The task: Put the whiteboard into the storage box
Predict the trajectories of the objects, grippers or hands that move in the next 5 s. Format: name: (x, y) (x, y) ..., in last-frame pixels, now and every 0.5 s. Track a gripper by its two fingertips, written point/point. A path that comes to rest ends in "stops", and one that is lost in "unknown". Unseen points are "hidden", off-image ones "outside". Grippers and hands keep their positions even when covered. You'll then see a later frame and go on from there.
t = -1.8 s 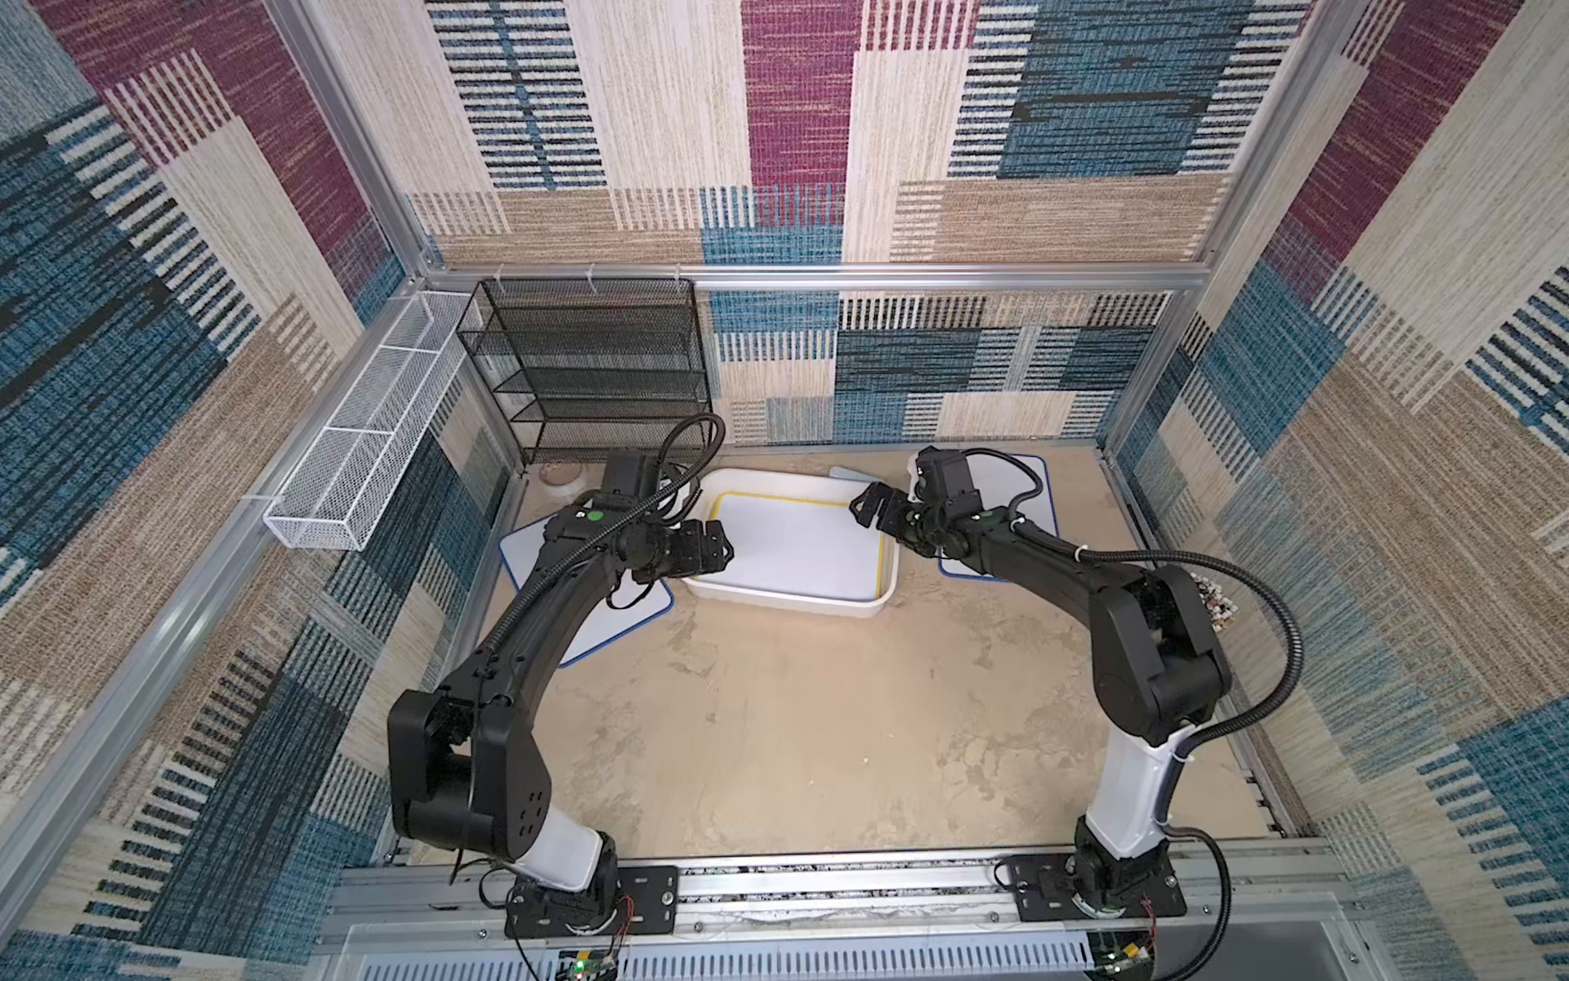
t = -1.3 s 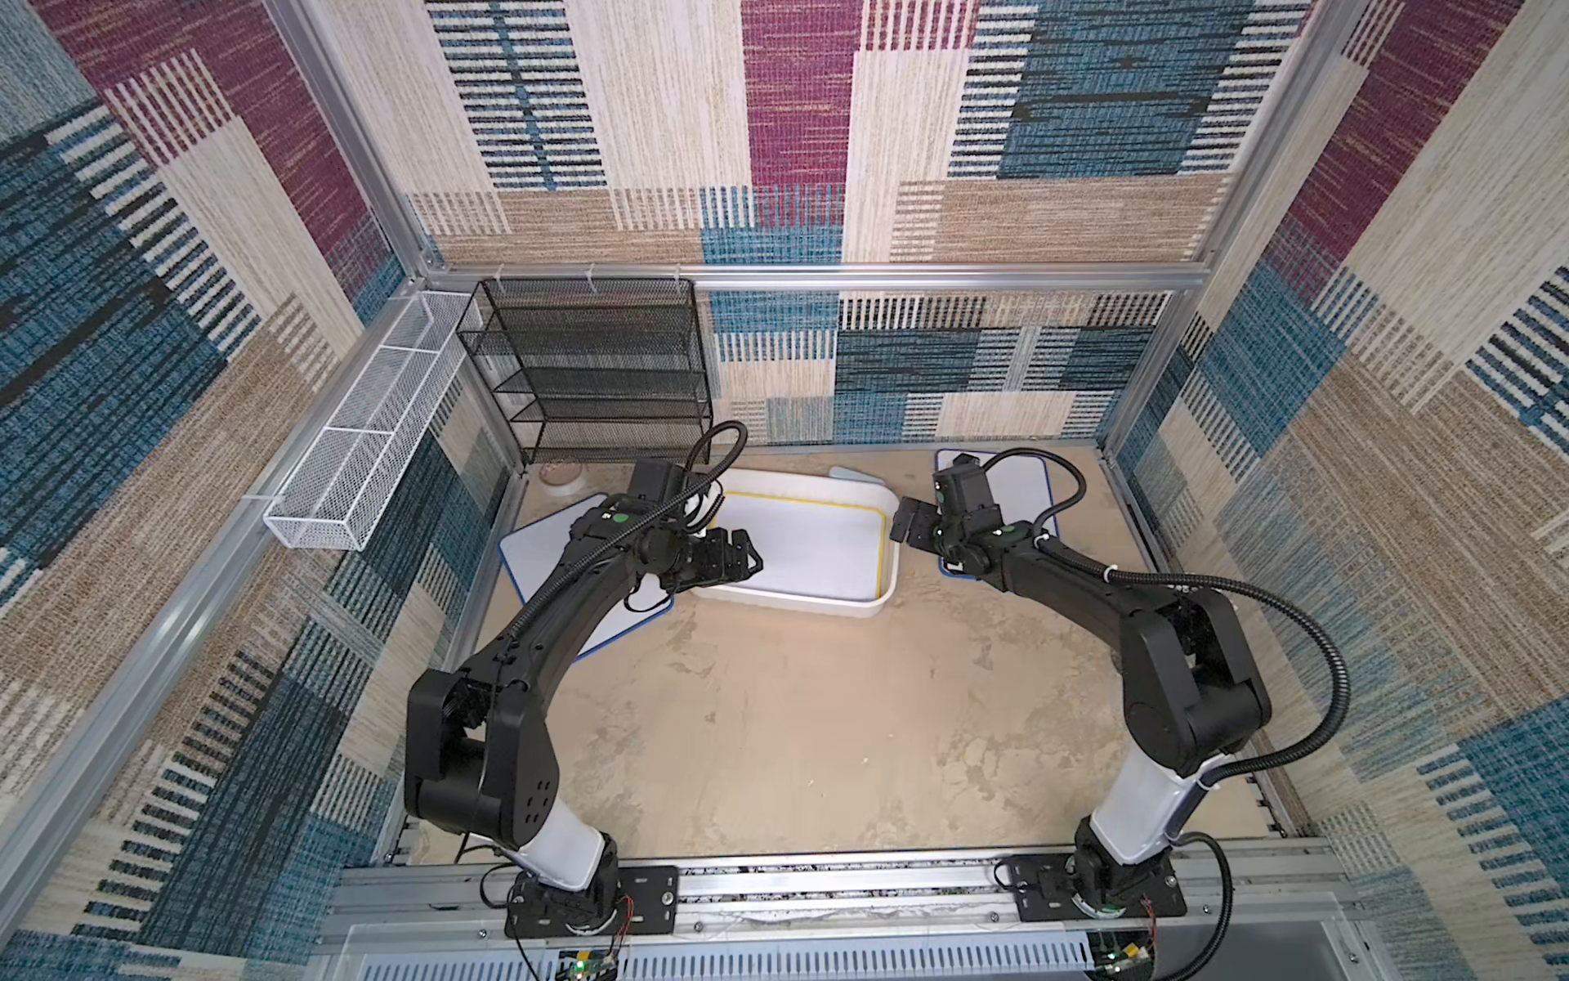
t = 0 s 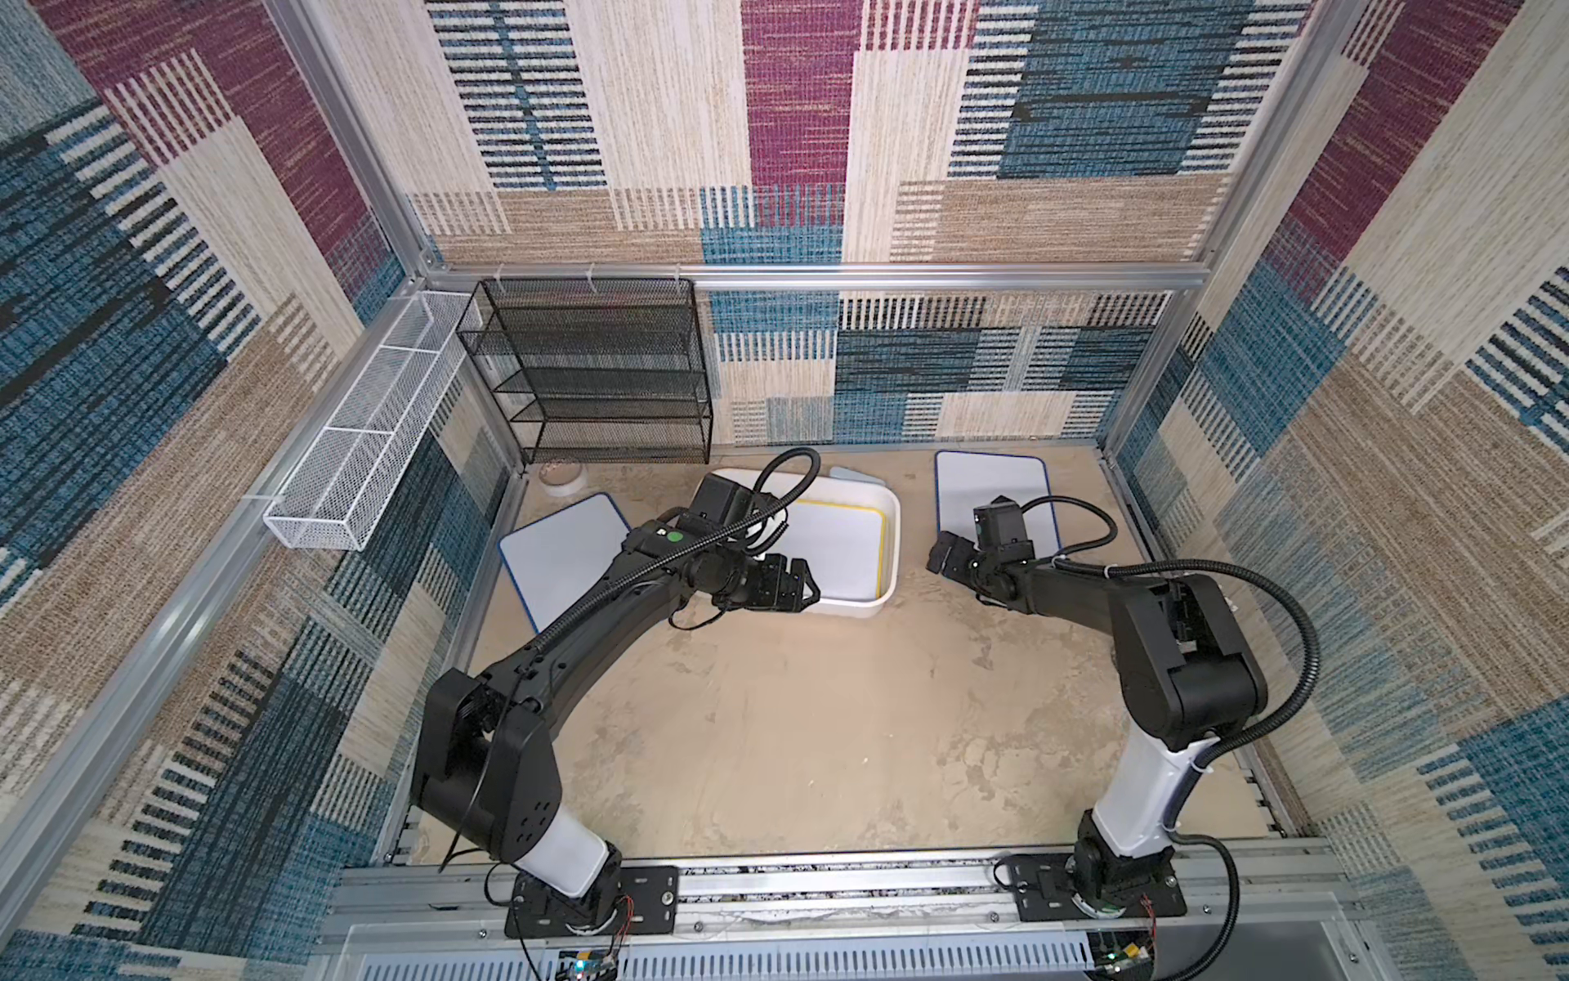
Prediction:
blue-framed whiteboard: (995, 515) (990, 537) (975, 591) (968, 643) (972, 651) stops
left gripper: (809, 564)/(816, 601) (807, 562)/(814, 601) (804, 561)/(811, 600) (796, 557)/(803, 596) (785, 550)/(791, 590) (781, 548)/(787, 587) (807, 567)/(812, 606) (851, 599)/(854, 640) (897, 625)/(897, 667) (938, 624)/(939, 664) (945, 622)/(947, 661)
right gripper: (941, 532)/(927, 567) (934, 559)/(922, 594) (905, 628)/(894, 666) (874, 670)/(866, 712) (857, 604)/(842, 643) (858, 542)/(843, 577) (898, 533)/(884, 568) (952, 564)/(935, 598) (996, 590)/(977, 624) (1000, 594)/(980, 629) (995, 603)/(976, 637)

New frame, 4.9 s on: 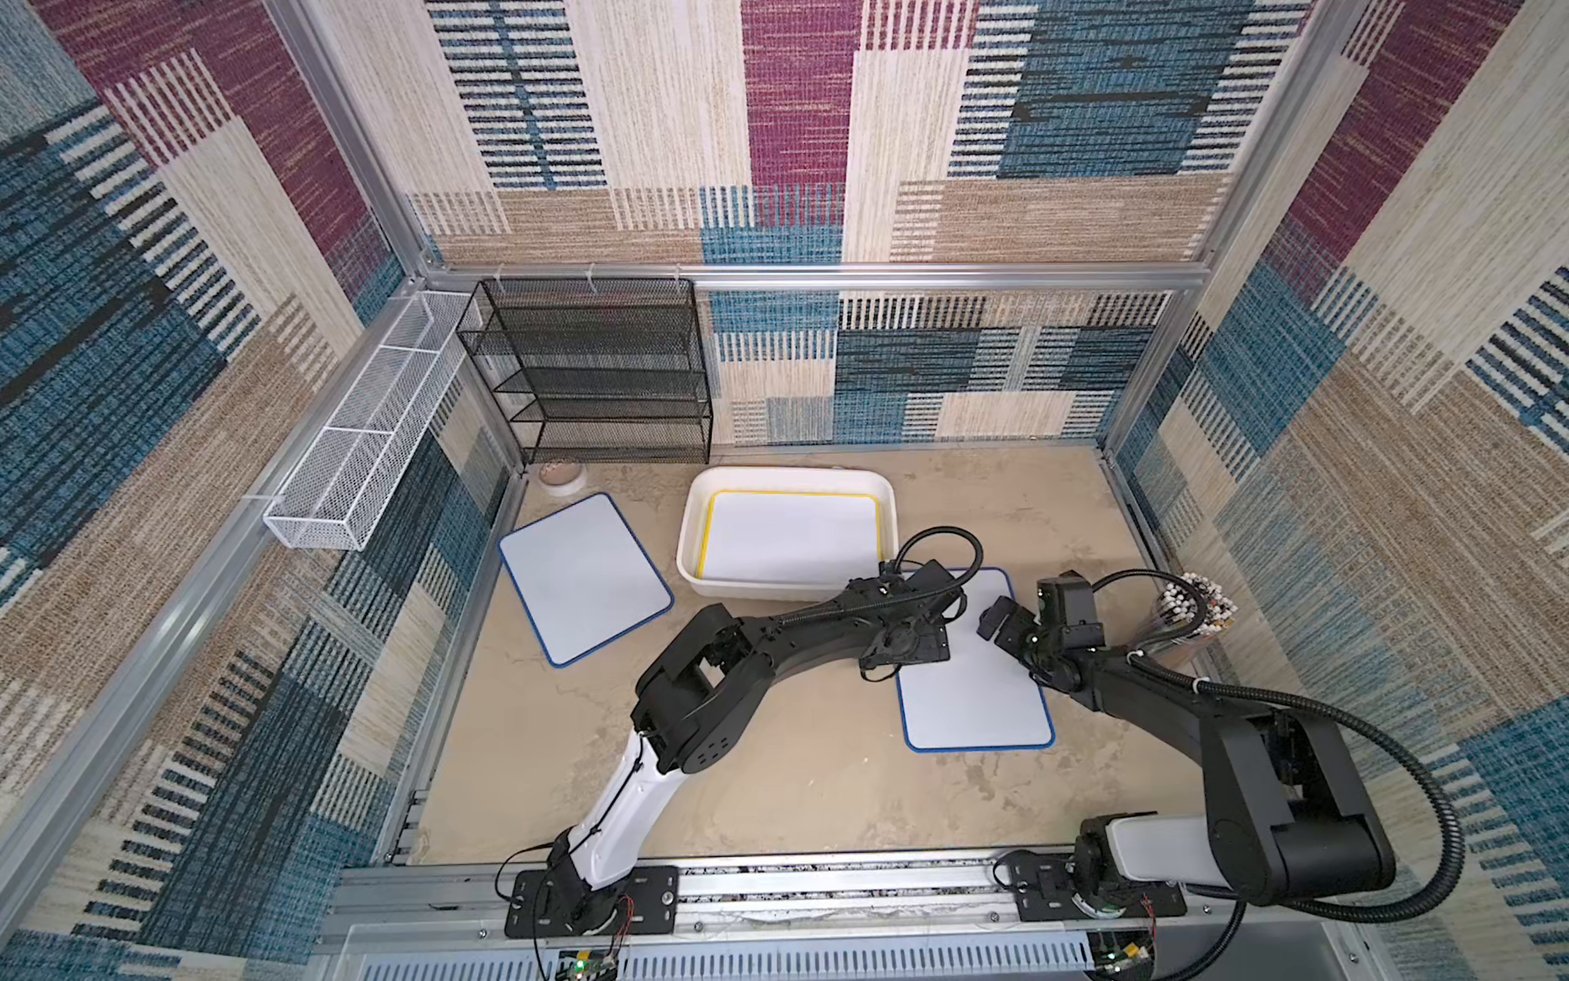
blue-framed whiteboard: (968, 652) (955, 669) (938, 683) (931, 688) (937, 686) (942, 684) (946, 682) (948, 687) (949, 692) (954, 693) (961, 691)
left gripper: (946, 620)/(949, 660) (938, 629)/(939, 666) (921, 648)/(921, 688) (913, 659)/(914, 700) (922, 651)/(925, 690) (927, 639)/(930, 681) (931, 635)/(933, 674) (923, 632)/(925, 671) (919, 630)/(922, 670) (922, 629)/(927, 667) (928, 627)/(934, 664)
right gripper: (998, 598)/(978, 633) (984, 620)/(968, 656) (968, 634)/(952, 672) (960, 636)/(943, 675) (964, 633)/(947, 672) (967, 636)/(952, 673) (972, 643)/(958, 682) (982, 646)/(969, 680) (988, 645)/(973, 671) (987, 646)/(978, 670) (981, 652)/(986, 680)

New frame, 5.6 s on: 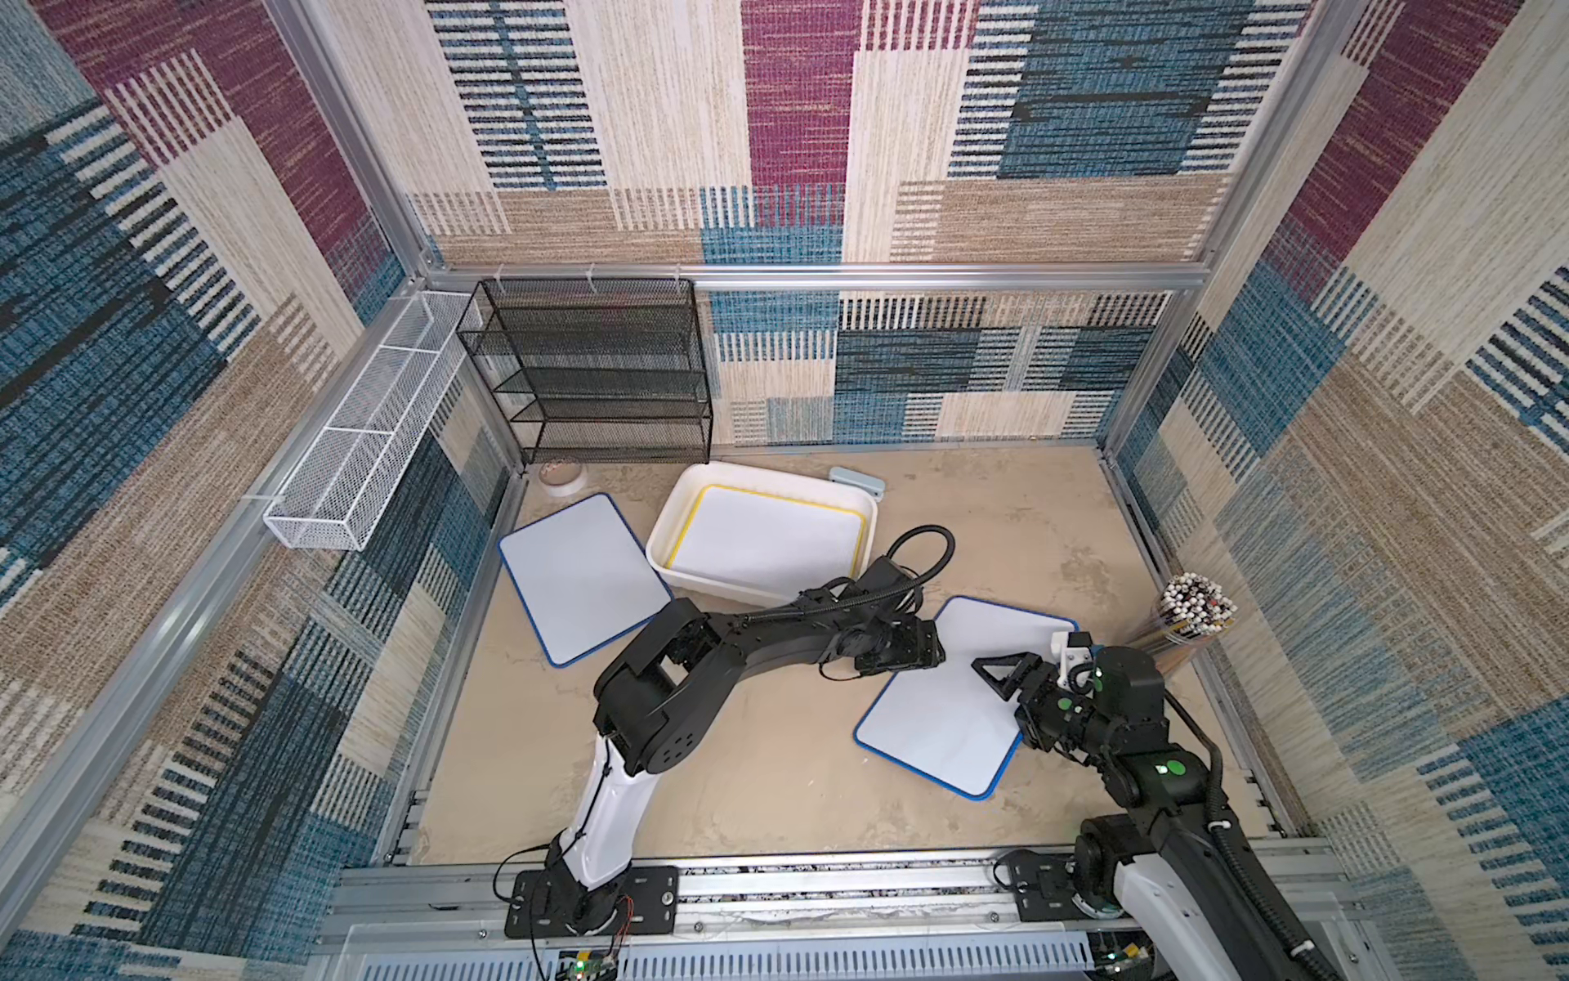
blue-framed whiteboard: (971, 689) (968, 692) (966, 693) (976, 673) (1006, 607) (1043, 536) (1077, 502) (1082, 502) (1079, 511) (1058, 510) (1005, 499)
left gripper: (934, 625)/(944, 660) (930, 631)/(938, 668) (925, 635)/(932, 674) (911, 623)/(919, 661) (889, 603)/(904, 636) (888, 580)/(900, 612) (924, 540)/(918, 584) (948, 515)/(944, 559) (961, 512)/(958, 550) (948, 508)/(943, 539) (905, 490)/(897, 520)
right gripper: (973, 660)/(995, 692) (979, 676)/(1002, 707) (985, 689)/(1009, 719) (1000, 670)/(1024, 700) (1027, 605)/(1048, 640) (1056, 542)/(1070, 583) (1085, 517)/(1085, 563) (1086, 516)/(1084, 562) (1084, 525)/(1081, 570) (1075, 529)/(1075, 574) (1053, 526)/(1058, 569)

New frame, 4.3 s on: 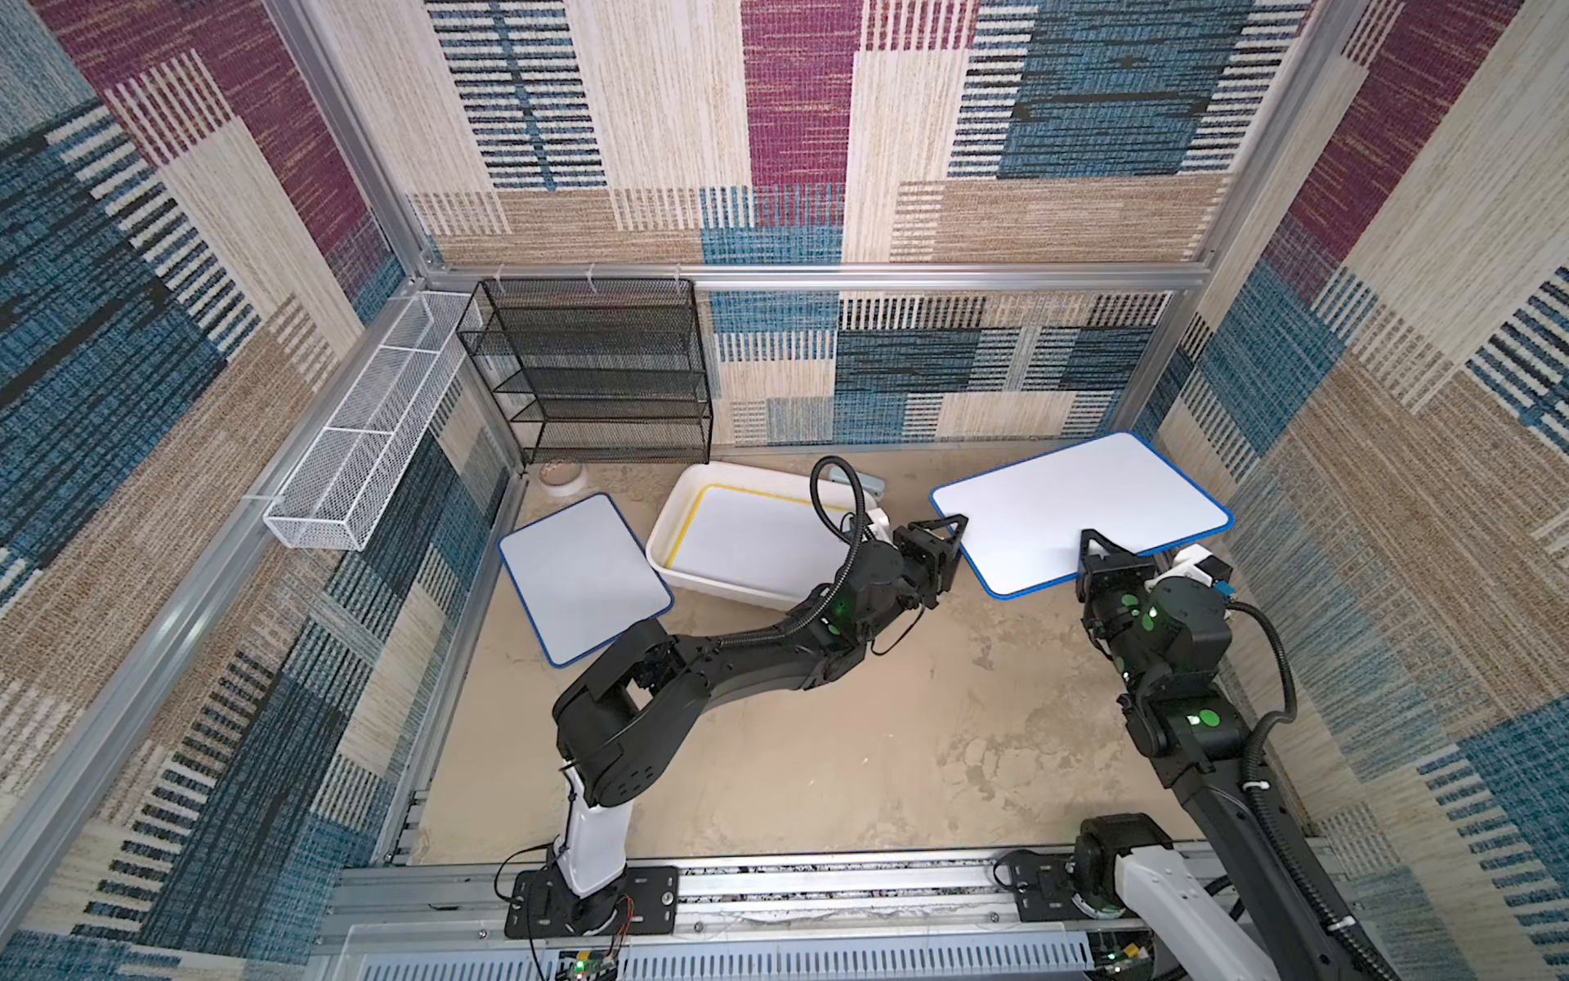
blue-framed whiteboard: (1079, 515) (1026, 504) (974, 492) (900, 486) (789, 507) (747, 518) (748, 520) (769, 524) (796, 532) (825, 543) (847, 554)
white storage box: (762, 537) (762, 537) (762, 537) (762, 537) (762, 537) (762, 537) (785, 549) (824, 563) (841, 567) stops
left gripper: (966, 515)/(961, 547) (922, 498)/(915, 528) (878, 480)/(870, 508) (818, 463)/(807, 489) (727, 462)/(715, 486) (694, 464)/(683, 488) (697, 464)/(685, 488) (714, 471)/(701, 492) (737, 481)/(723, 500) (764, 493)/(751, 512) (786, 506)/(772, 523)
right gripper: (1084, 530)/(1081, 576) (1062, 527)/(1065, 571) (1040, 524)/(1048, 566) (993, 526)/(1007, 563) (897, 531)/(892, 565) (868, 535)/(855, 572) (884, 552)/(875, 592) (929, 556)/(920, 595) (954, 547)/(945, 586) (957, 549)/(950, 588) (960, 562)/(952, 601)

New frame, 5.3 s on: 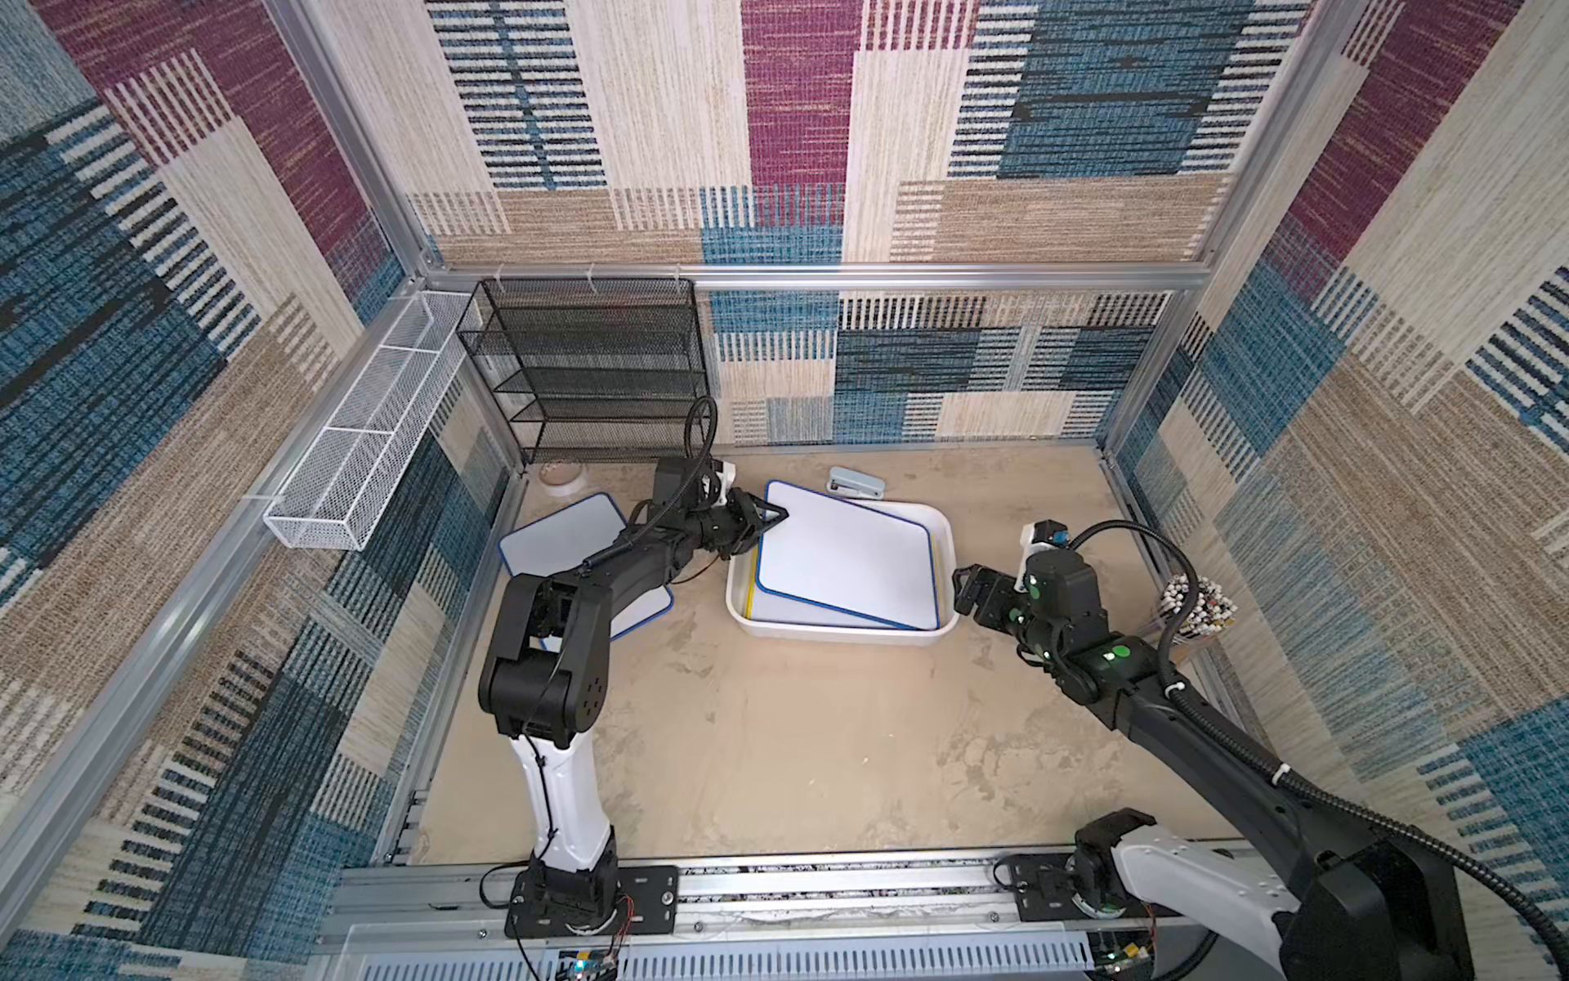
blue-framed whiteboard: (848, 557) (842, 564) (841, 568) (841, 571) (862, 571) (893, 571) stops
white storage box: (841, 567) (841, 567) (841, 567) (841, 567) (865, 567) (899, 567) (912, 567) stops
left gripper: (789, 508)/(775, 525) (779, 507)/(767, 527) (766, 510)/(758, 533) (746, 517)/(752, 549) (785, 535)/(795, 569) (795, 532)/(800, 570) (753, 542)/(759, 582) (696, 564)/(707, 600) (691, 567)/(704, 603) (684, 564)/(698, 599) (674, 562)/(691, 594)
right gripper: (961, 567)/(954, 606) (962, 567)/(955, 607) (964, 570)/(956, 609) (964, 572)/(956, 612) (964, 577)/(956, 617) (956, 576)/(953, 615) (948, 571)/(948, 612) (931, 560)/(931, 605) (907, 549)/(907, 596) (896, 557)/(898, 602) (881, 569)/(884, 614)

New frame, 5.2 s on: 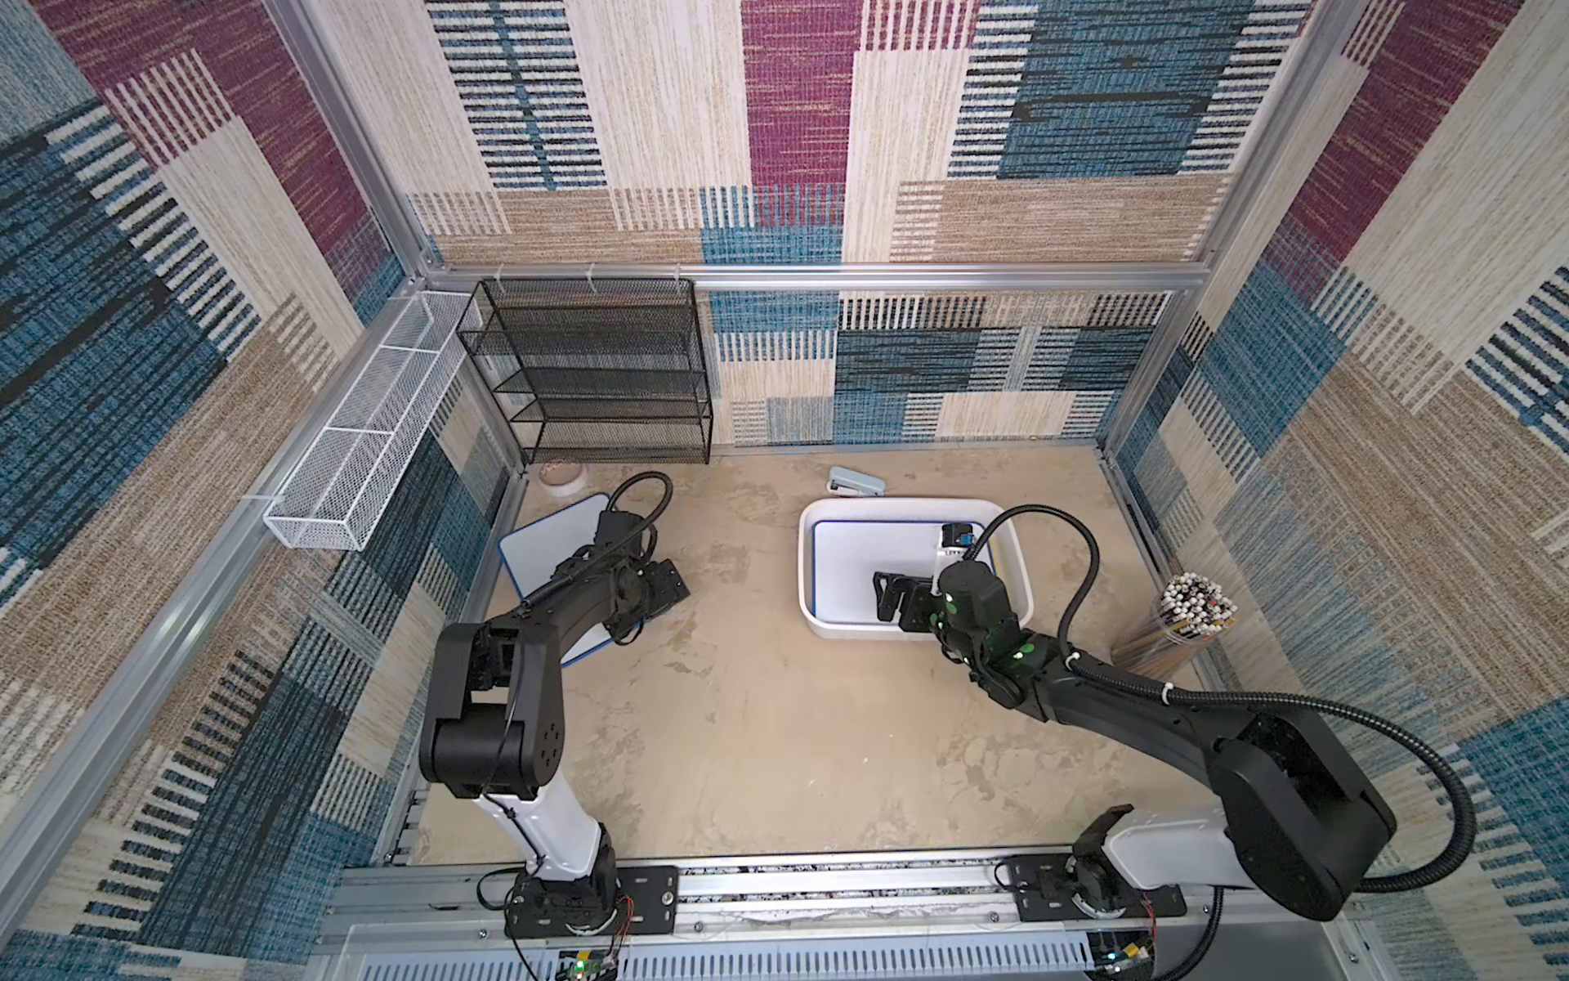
blue-framed whiteboard: (586, 576) (586, 576) (586, 576) (586, 576) (613, 587) (651, 605) (684, 620) stops
left gripper: (672, 562)/(689, 594) (661, 548)/(679, 579) (659, 540)/(676, 568) (669, 550)/(690, 577) (700, 569)/(723, 597) (728, 591)/(746, 624) (738, 602)/(753, 639) (671, 546)/(686, 584) (649, 555)/(664, 590) (647, 564)/(660, 598) (652, 566)/(664, 603)
right gripper: (875, 574)/(878, 618) (871, 575)/(873, 620) (869, 578)/(873, 622) (874, 577)/(879, 621) (877, 578)/(882, 624) (854, 581)/(860, 629) (811, 584)/(818, 633) (709, 587)/(713, 631) (684, 576)/(683, 617) (741, 574)/(734, 613) (725, 588)/(717, 627)

